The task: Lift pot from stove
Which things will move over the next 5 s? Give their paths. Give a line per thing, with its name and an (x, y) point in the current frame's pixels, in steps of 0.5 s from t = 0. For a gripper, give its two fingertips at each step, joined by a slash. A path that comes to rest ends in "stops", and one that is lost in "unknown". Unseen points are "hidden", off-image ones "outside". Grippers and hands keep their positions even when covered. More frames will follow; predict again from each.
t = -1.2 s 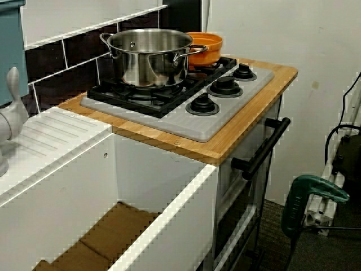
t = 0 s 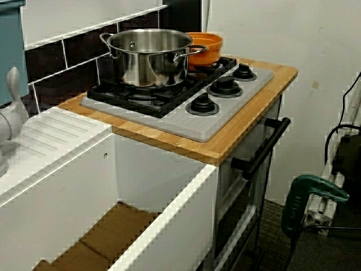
small orange pot: (200, 49) (200, 49) (200, 49) (200, 49) (200, 49) (199, 48) (199, 48) (212, 28) (225, 8) hidden hidden
black robot gripper: outside (203, 5)/(234, 3) (186, 17)/(216, 15) (170, 30)/(198, 27) (170, 36)/(192, 33) (174, 40)/(188, 38) (178, 44)/(185, 43) outside outside outside outside

